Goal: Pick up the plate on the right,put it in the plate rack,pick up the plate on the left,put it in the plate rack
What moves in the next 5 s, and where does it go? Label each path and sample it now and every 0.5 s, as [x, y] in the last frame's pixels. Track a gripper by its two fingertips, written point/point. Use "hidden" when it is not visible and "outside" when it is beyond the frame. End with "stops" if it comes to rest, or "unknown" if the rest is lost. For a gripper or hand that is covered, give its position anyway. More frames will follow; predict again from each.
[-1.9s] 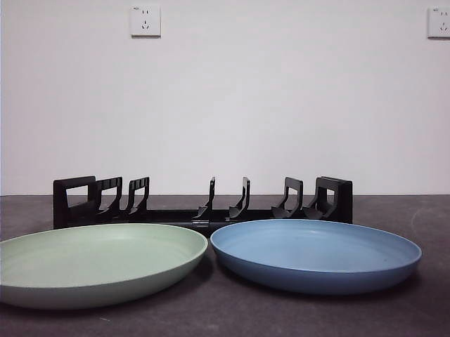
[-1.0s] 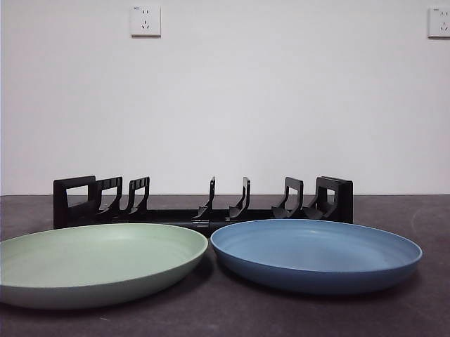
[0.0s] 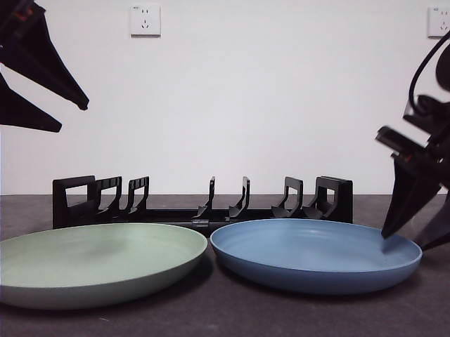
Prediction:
blue plate: [316, 256] [318, 205] [315, 174] [309, 176] [298, 165] [215, 64] [153, 52] [130, 117] [127, 157] stops
left gripper: [86, 107]/[59, 128] [153, 73]/[138, 88] [230, 92]/[221, 103] [287, 161]/[278, 178] [298, 155]/[291, 176] outside [155, 0]/[148, 0] [141, 63]/[134, 64] [143, 105]/[136, 106] [122, 29]/[105, 43] outside
right gripper: [384, 237]/[416, 249] [392, 194]/[411, 202] [394, 167]/[405, 173] [388, 167]/[399, 172] [379, 129]/[398, 142] [394, 33]/[419, 49] [401, 16]/[426, 31] [400, 24]/[426, 38] [399, 25]/[425, 39] [289, 90]/[313, 109] [218, 188]/[244, 206]

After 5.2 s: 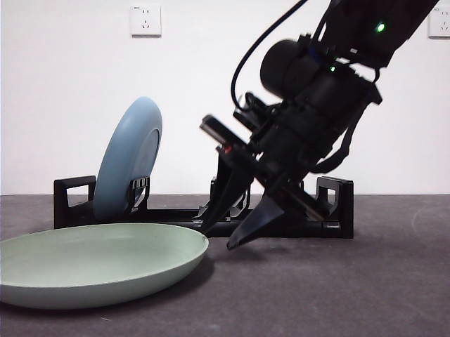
green plate: [96, 265] [94, 264] [156, 158] [199, 132] [219, 156] [301, 130] [268, 82] [247, 113] [233, 152] [239, 162] [240, 163]
left gripper: outside outside outside [243, 100]/[227, 113] [243, 147]/[236, 167] [339, 102]/[336, 122] [286, 23]/[278, 29] [258, 58]/[249, 61] [248, 109]/[241, 110] [262, 125]/[239, 139] outside
right gripper: [202, 232]/[229, 248] [198, 253]/[210, 253] [260, 152]/[273, 151] [295, 127]/[307, 127] [305, 130]/[318, 132] [362, 50]/[387, 55] [418, 13]/[444, 13] [425, 9]/[449, 10] [424, 10]/[449, 12] [412, 22]/[437, 28] [412, 31]/[420, 36]

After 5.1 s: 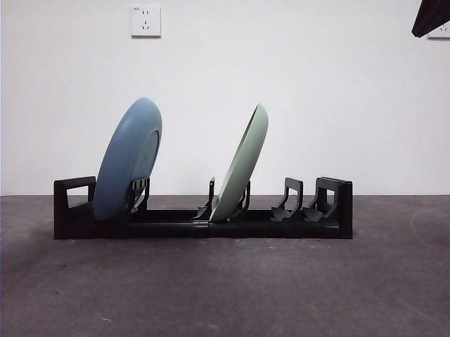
left gripper: outside [35, 29]/[30, 36] [12, 56]/[8, 66] outside outside outside outside outside outside outside outside
right gripper: [413, 32]/[418, 36] [419, 31]/[422, 37] [425, 84]/[427, 91] [424, 85]/[427, 92] [427, 86]/[429, 93] [429, 87]/[431, 94] [429, 87]/[431, 94] outside outside outside outside

